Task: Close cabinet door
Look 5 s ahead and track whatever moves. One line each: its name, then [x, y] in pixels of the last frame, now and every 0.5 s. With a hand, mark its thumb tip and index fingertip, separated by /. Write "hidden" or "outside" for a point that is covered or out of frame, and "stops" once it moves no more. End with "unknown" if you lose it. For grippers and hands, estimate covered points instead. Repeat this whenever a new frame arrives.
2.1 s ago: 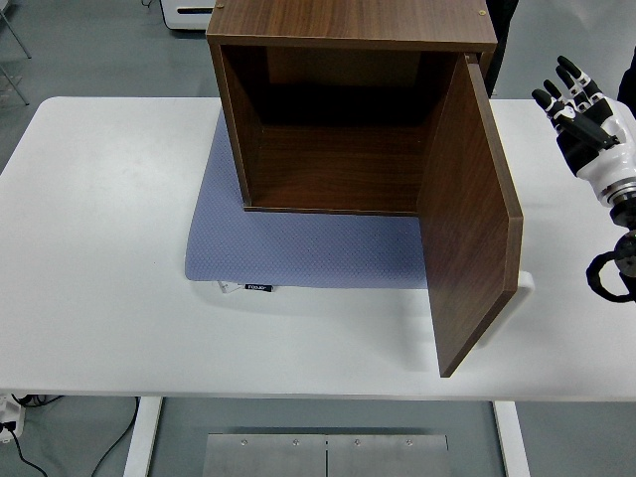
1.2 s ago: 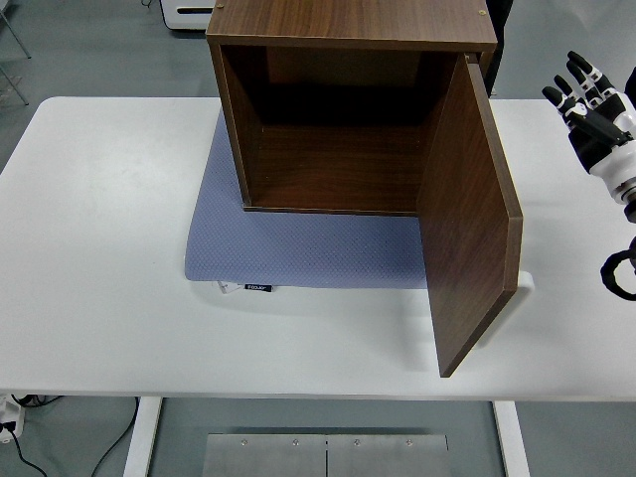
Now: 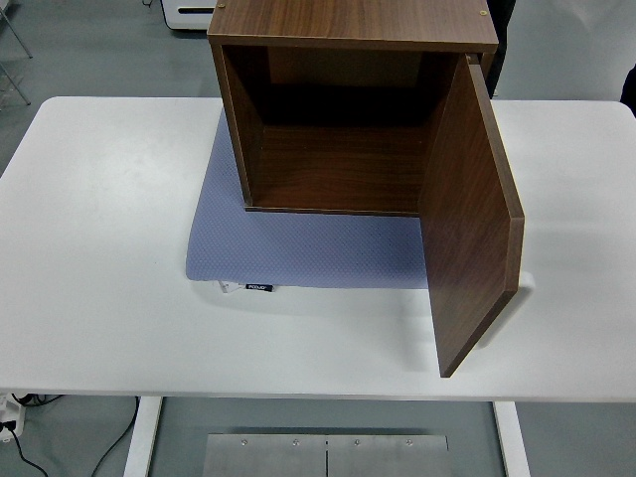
brown wooden cabinet door with white handle: [468, 217] [468, 217] [468, 217] [468, 217] [468, 217] [468, 217] [458, 217] [430, 212] [391, 199] [371, 185] [361, 175]
black and white robot hand: outside outside [634, 248]/[614, 152] [620, 246]/[574, 151] [578, 250]/[532, 154] [553, 265]/[509, 175] [523, 257]/[488, 163] [498, 257]/[454, 167] [470, 259]/[421, 167] [439, 264]/[391, 177] [402, 269]/[351, 183]

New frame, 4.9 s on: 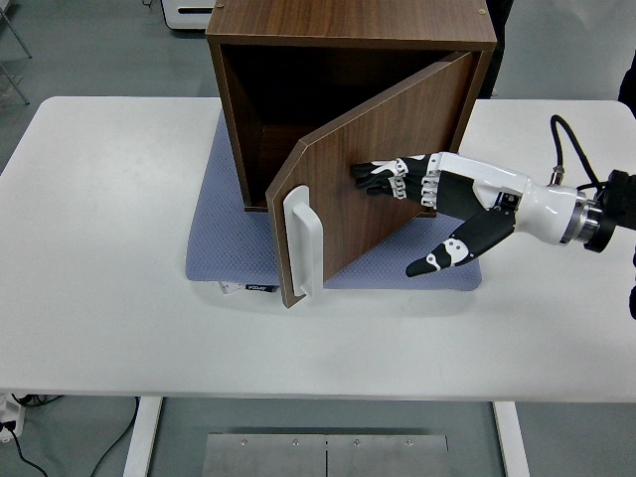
brown wooden cabinet door with white handle: [362, 177] [357, 169] [351, 159] [348, 153] [347, 145] [348, 137] [349, 132] [350, 128] stops
black and white robot hand: [407, 271]/[356, 183] [381, 262]/[332, 183] [364, 246]/[317, 161] [343, 237]/[299, 159] [336, 227]/[299, 151] [320, 216]/[287, 141] [310, 203]/[282, 130] [313, 186]/[290, 119] [313, 190]/[292, 122] [343, 223]/[314, 153] [396, 257]/[354, 185]

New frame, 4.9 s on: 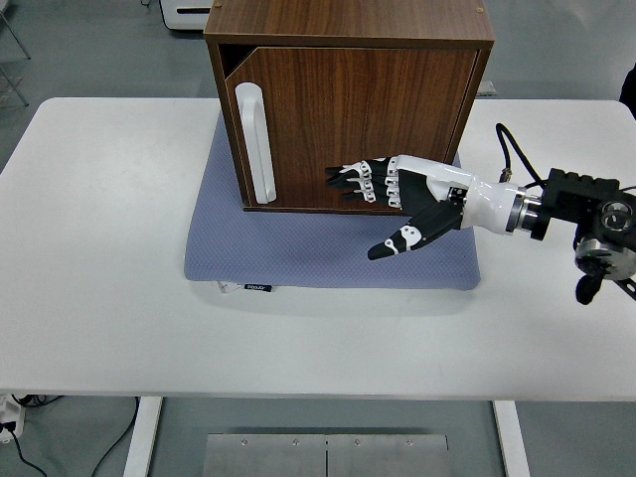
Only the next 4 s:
black and white robot hand: [369, 254]/[327, 181] [496, 267]/[454, 199] [580, 218]/[547, 148] [582, 128]/[579, 61] [552, 59]/[570, 11] [544, 106]/[531, 48] [548, 104]/[541, 54] [546, 100]/[544, 52] [539, 96]/[537, 49]

